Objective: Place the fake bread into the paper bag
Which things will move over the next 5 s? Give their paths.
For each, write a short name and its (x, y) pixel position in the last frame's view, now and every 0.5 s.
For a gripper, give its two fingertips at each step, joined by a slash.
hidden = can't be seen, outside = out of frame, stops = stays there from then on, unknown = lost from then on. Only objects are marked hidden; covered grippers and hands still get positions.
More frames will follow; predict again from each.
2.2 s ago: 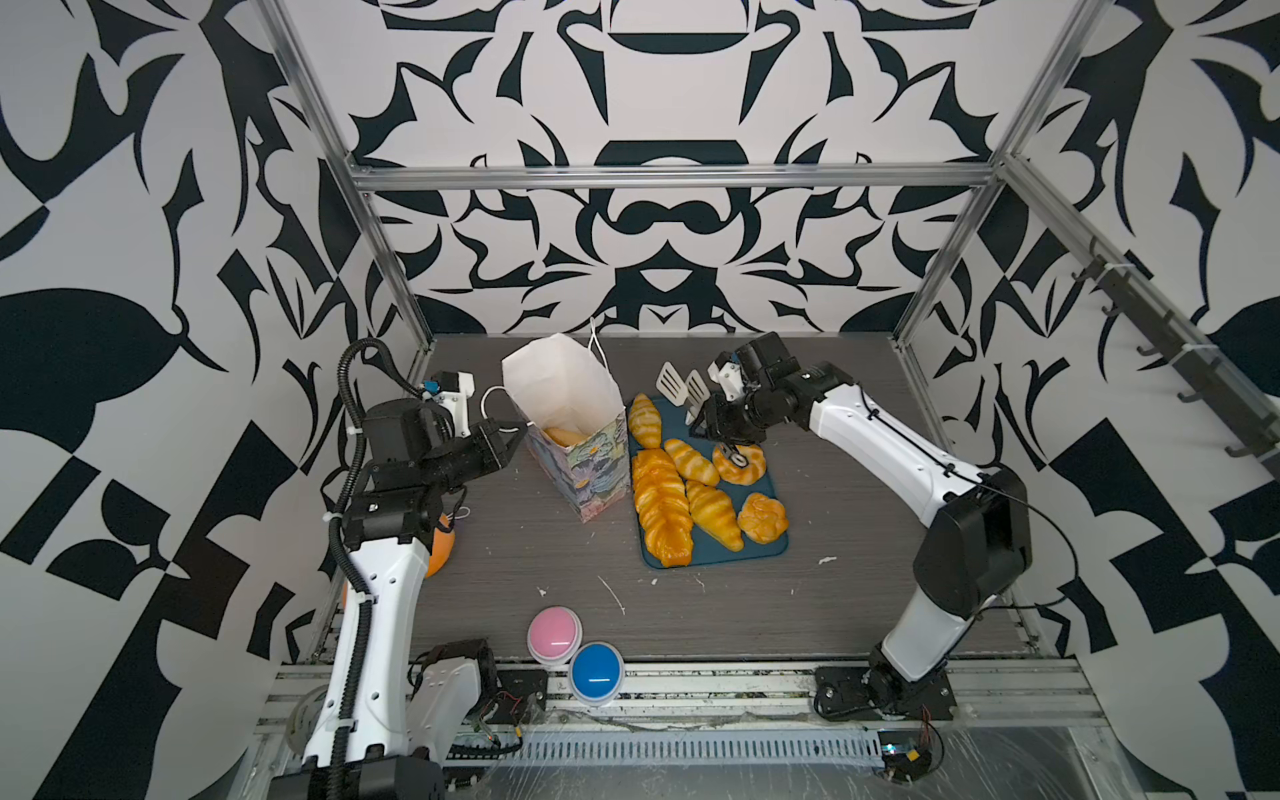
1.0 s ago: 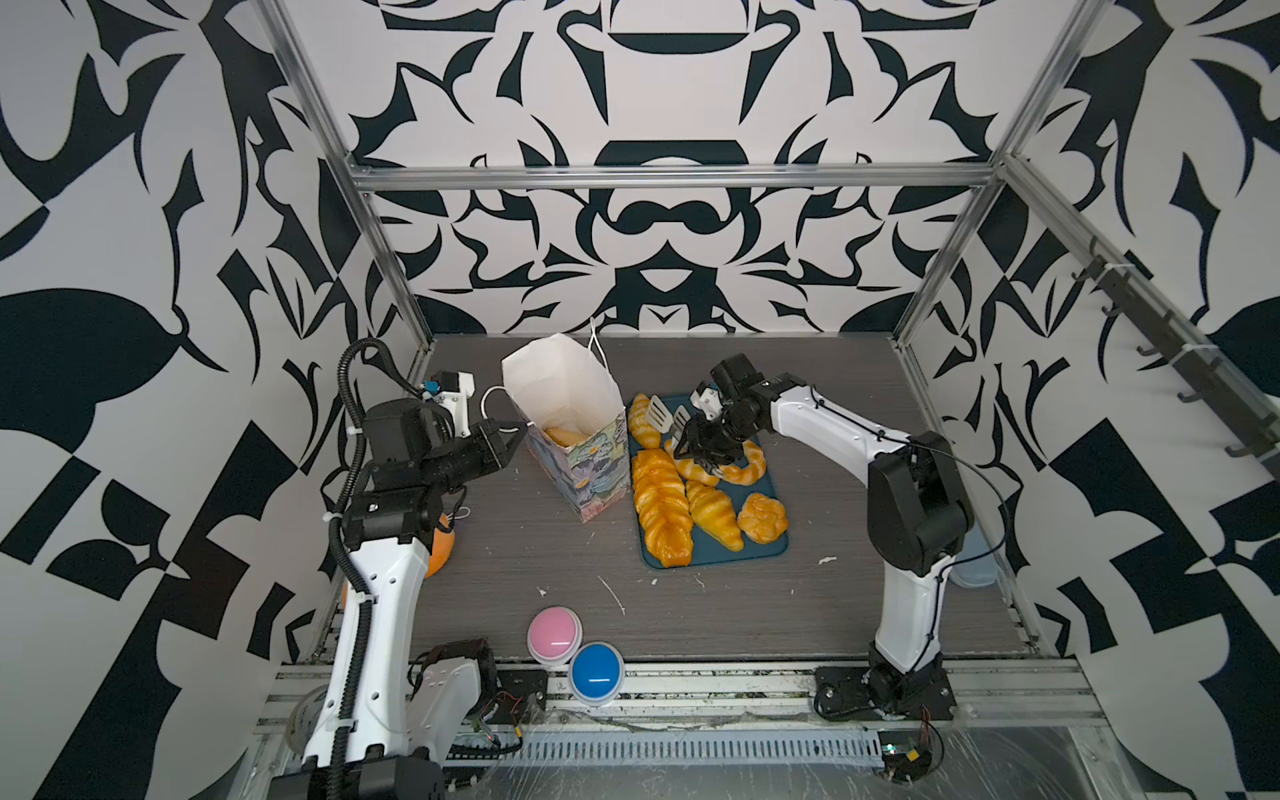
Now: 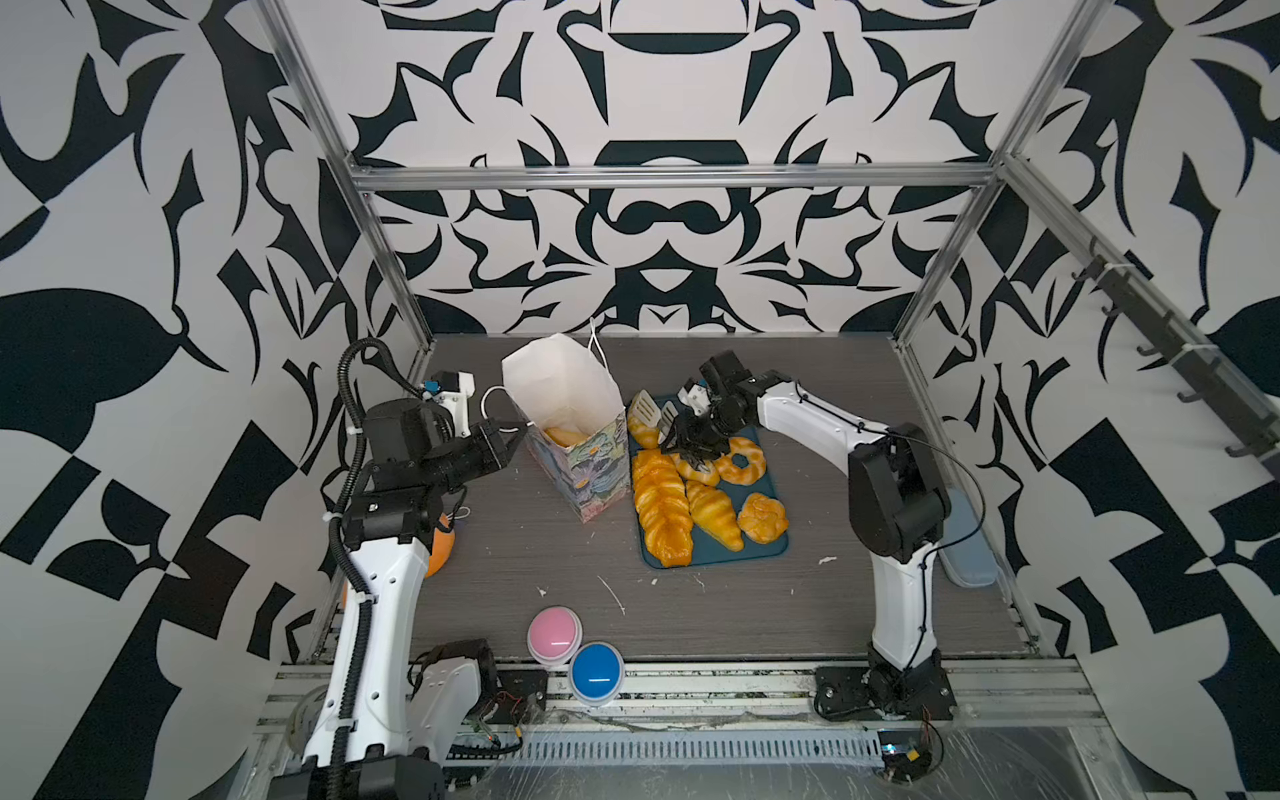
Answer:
striped oval bread roll: (644, 422) (644, 422) (646, 417) (654, 404) (655, 383) (656, 362) (624, 369) (591, 376) (573, 382) stops
tongs with white slotted tips: (674, 430) (674, 430) (679, 426) (694, 418) (700, 405) (706, 392) (682, 400) (658, 407) (643, 413) stops
robot's right gripper: (662, 452)/(679, 456) (662, 452)/(676, 456) (666, 444)/(679, 448) (681, 437)/(693, 441) (691, 426)/(703, 429) (695, 413)/(706, 415) (682, 409)/(690, 410) (650, 438)/(656, 436) (638, 442)/(645, 440) stops

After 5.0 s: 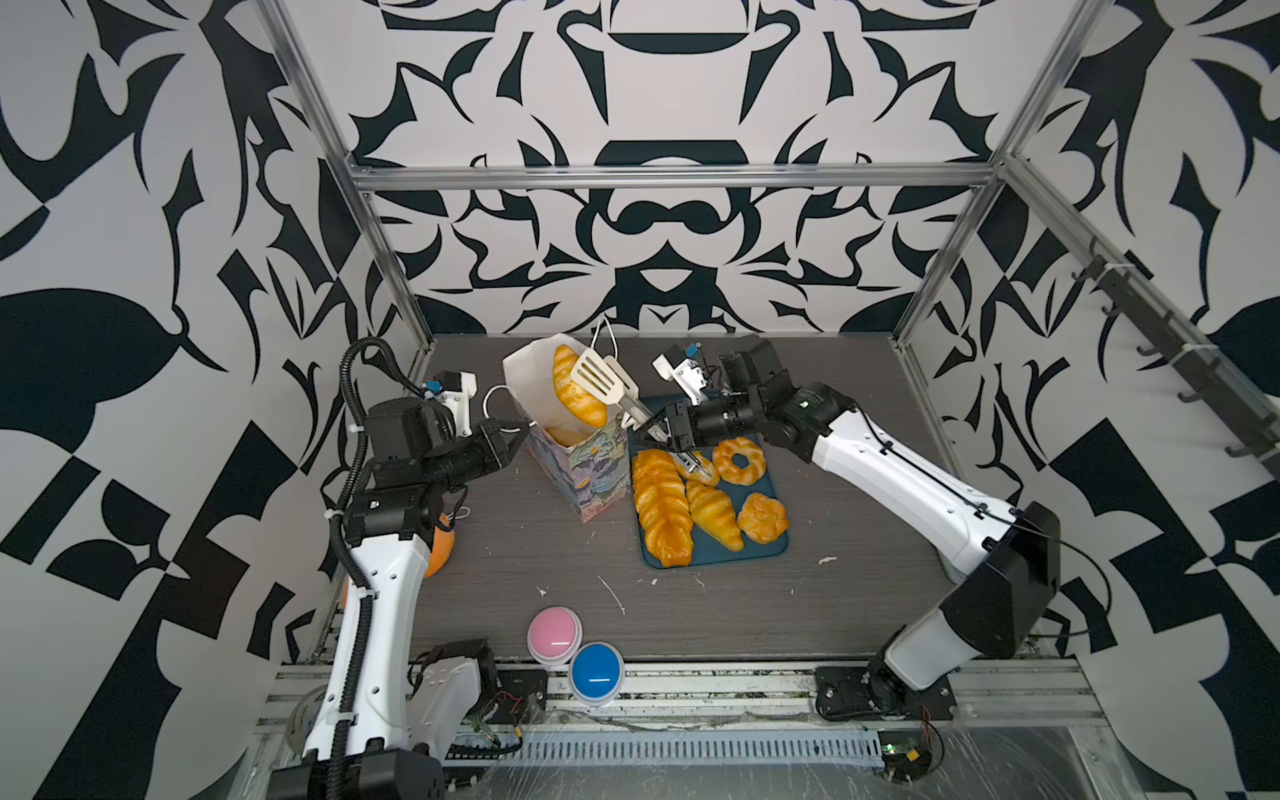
striped oval bread roll: (578, 388) (562, 436) stops
tongs with white slotted tips: (642, 414) (642, 414) (649, 403) (676, 389) (722, 378) (760, 382) (786, 403) (791, 429) (790, 451) (788, 474) (785, 476)
robot's right gripper: (633, 439)/(644, 439) (632, 438)/(644, 438) (637, 431)/(649, 430) (663, 418)/(675, 415) (712, 398)/(725, 397) (745, 401)/(758, 404) (771, 420)/(784, 427) (780, 454)/(795, 461) (787, 475)/(804, 482) (778, 494)/(795, 498) (773, 501)/(791, 503)

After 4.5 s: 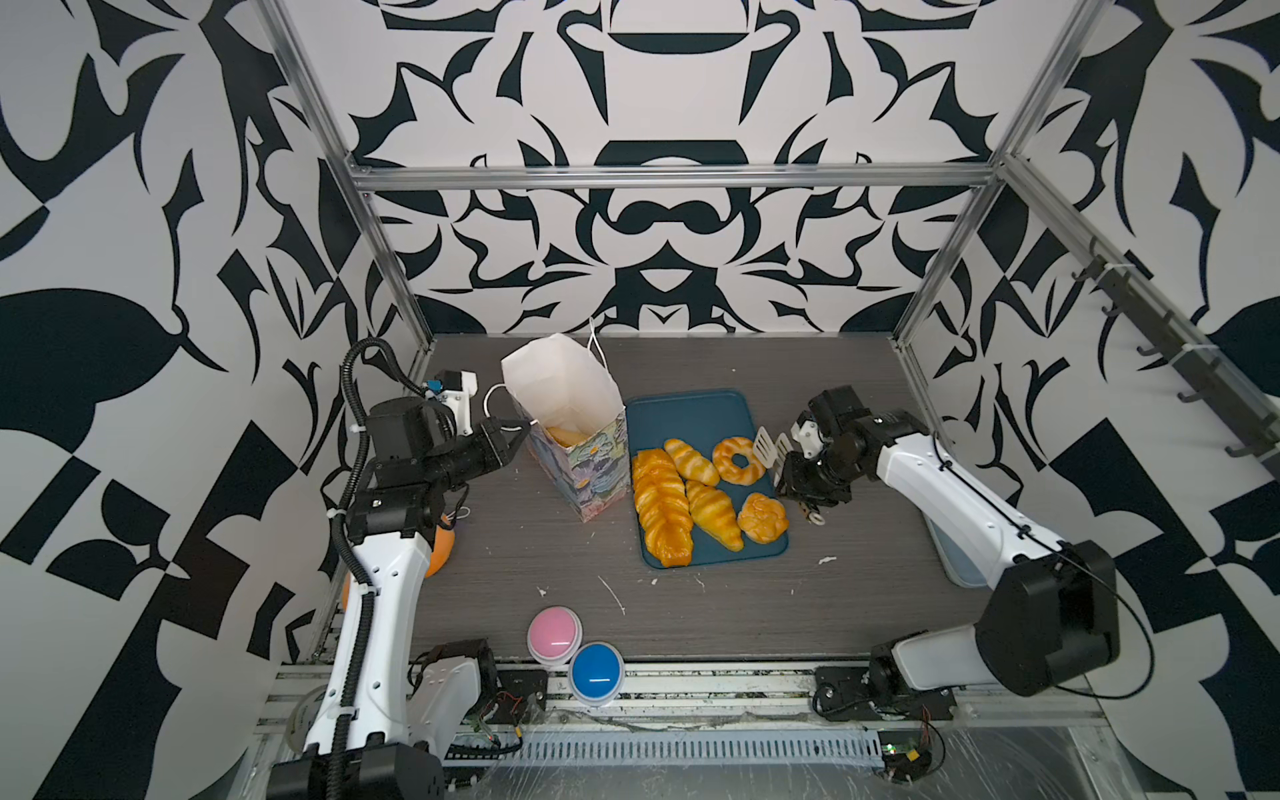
ring-shaped bread: (740, 462) (740, 462) (740, 462) (740, 462) (740, 462) (736, 460) (738, 460) (736, 444) (728, 422) (714, 396) (694, 380)
tongs with white slotted tips: (788, 474) (785, 476) (782, 477) (778, 480) (778, 480) (774, 484) (778, 480) (778, 464) (774, 446) (772, 432) (761, 421)
robot's right gripper: (778, 494)/(795, 498) (773, 501)/(791, 503) (772, 500)/(789, 503) (767, 501)/(784, 503) (768, 501)/(786, 504) (767, 506)/(784, 508) (770, 501)/(783, 501) (770, 486)/(782, 486) (763, 467)/(775, 468) (759, 451)/(769, 452) (751, 435)/(760, 435)

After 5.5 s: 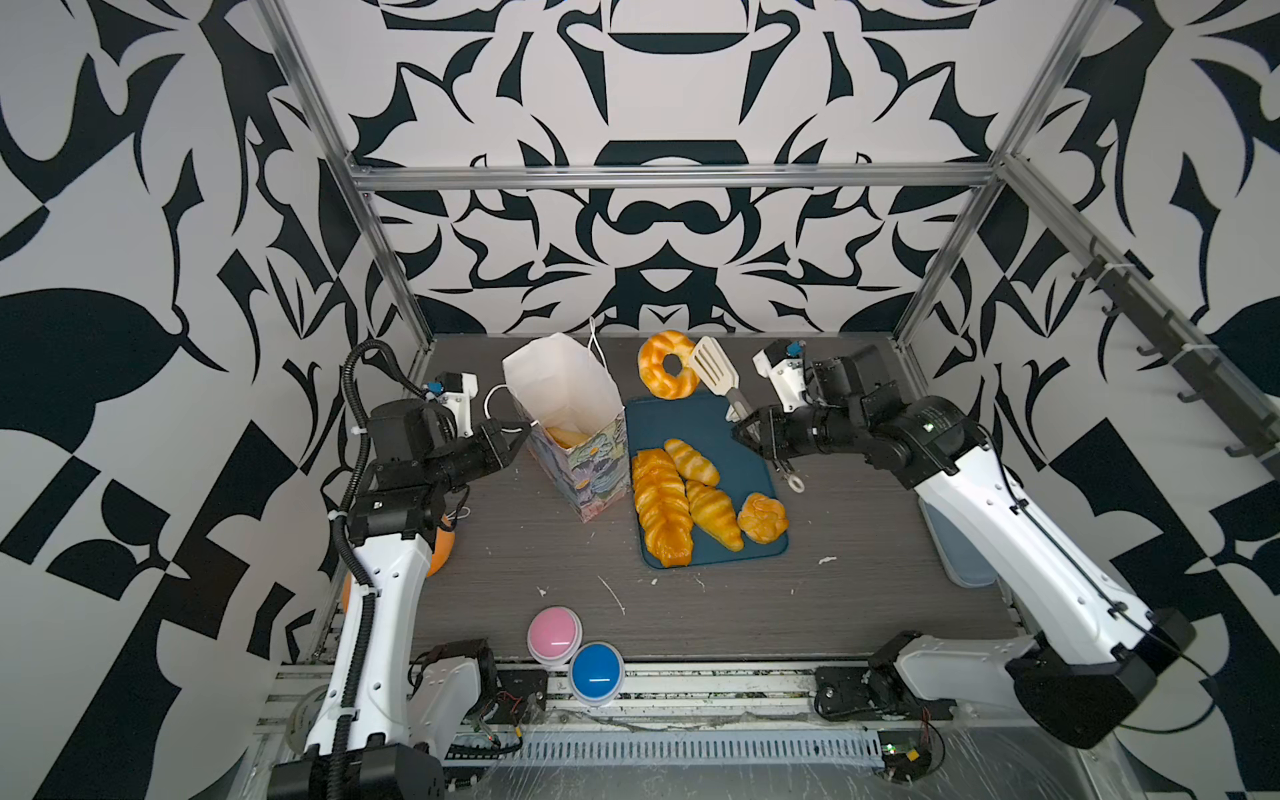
ring-shaped bread: (670, 366) (622, 369) (589, 381) (575, 395) (572, 409) (571, 425) stops
tongs with white slotted tips: (746, 412) (706, 413) (674, 418) (656, 423) (652, 424) (651, 424) (652, 422) (678, 414) (727, 427) (762, 451) (783, 479)
robot's right gripper: (733, 433)/(742, 432) (697, 433)/(706, 430) (657, 445)/(667, 441) (645, 450)/(654, 447) (641, 451)/(653, 446) (640, 450)/(654, 445) (642, 449)/(656, 444) (666, 440)/(681, 434) (713, 444)/(729, 438) (751, 470)/(769, 466) (769, 499)/(787, 498)

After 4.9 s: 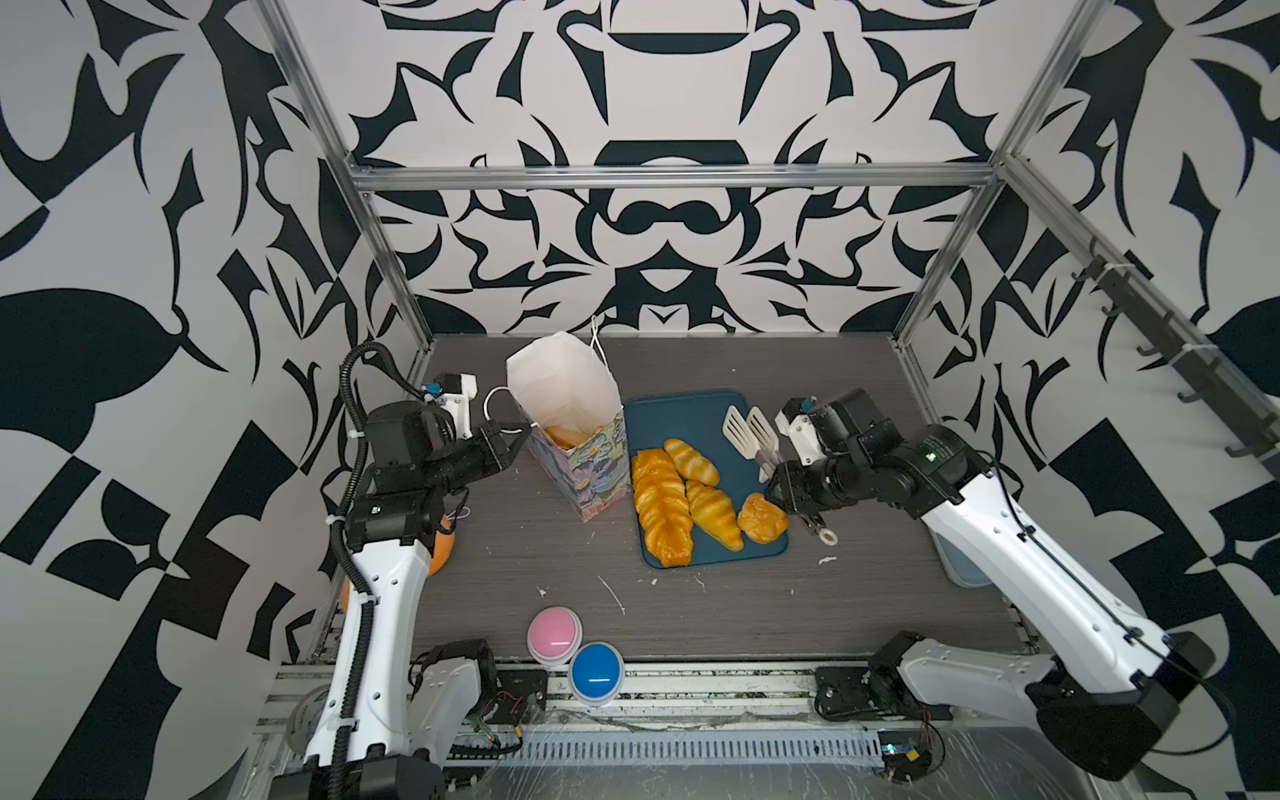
round knotted bun: (762, 518) (762, 518) (762, 518) (762, 518) (762, 518) (762, 518) (761, 516) (759, 501) (755, 470) (740, 428) (725, 394)
tongs with white slotted tips: (780, 474) (794, 500) (810, 516) (812, 530) (808, 530) (805, 531) (804, 531) (803, 519) (800, 491) (788, 460) (776, 433)
robot's right gripper: (766, 494)/(784, 492) (780, 521)/(800, 521) (796, 537)/(816, 539) (798, 553)/(819, 556) (791, 552)/(812, 556) (791, 556)/(812, 560) (793, 556)/(808, 559) (792, 540)/(805, 542) (789, 512)/(801, 514) (774, 478)/(785, 480) (760, 452)/(770, 455)

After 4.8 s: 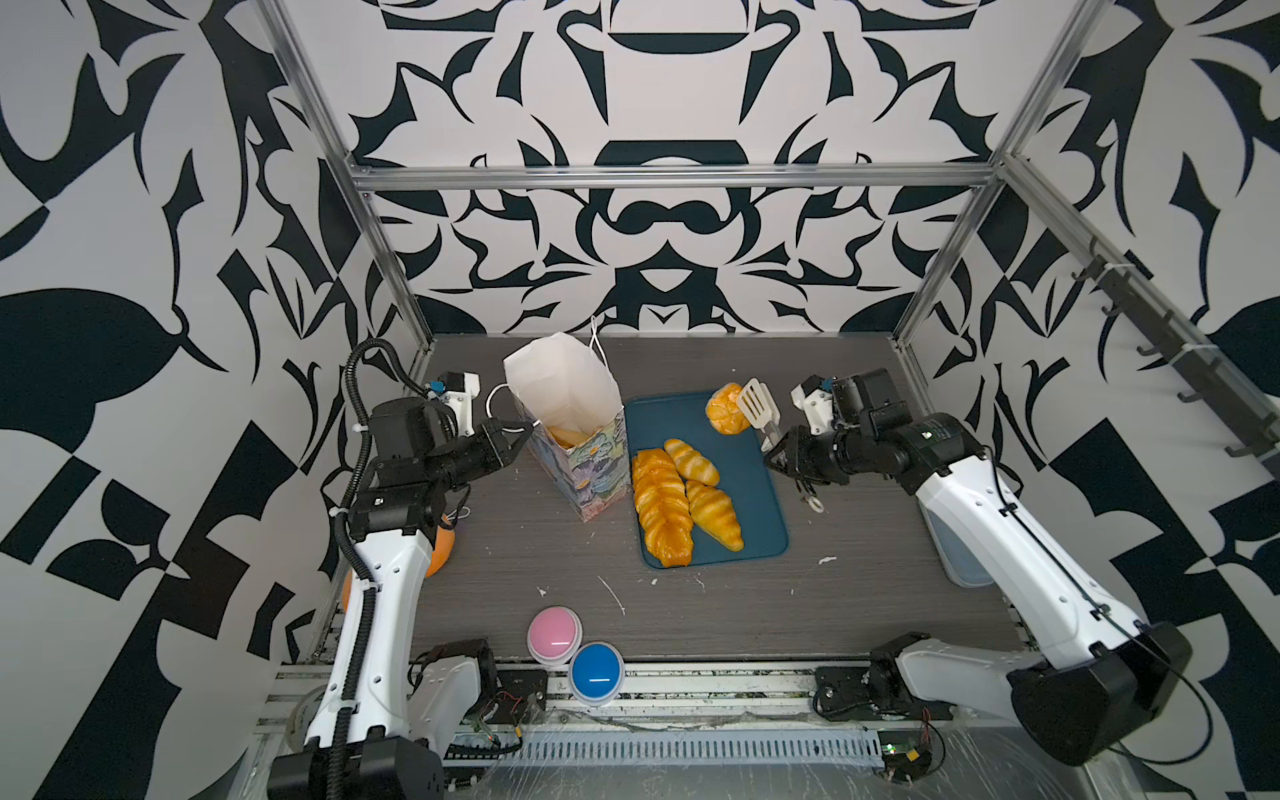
round knotted bun: (730, 408) (718, 374) (658, 359) (602, 365) (584, 383) (583, 394) (583, 399) (584, 416) (573, 420) stops
tongs with white slotted tips: (780, 444) (770, 416) (720, 401) (671, 403) (652, 416) (649, 422) (648, 424) (647, 424) (658, 419) (684, 420) (718, 436)
robot's right gripper: (765, 461)/(776, 464) (753, 433)/(763, 436) (716, 413)/(725, 415) (658, 427)/(667, 426) (640, 443)/(651, 441) (637, 445)/(648, 443) (637, 449)/(649, 447) (635, 449)/(651, 446) (643, 445)/(658, 442) (670, 443)/(686, 439) (707, 458)/(724, 455)

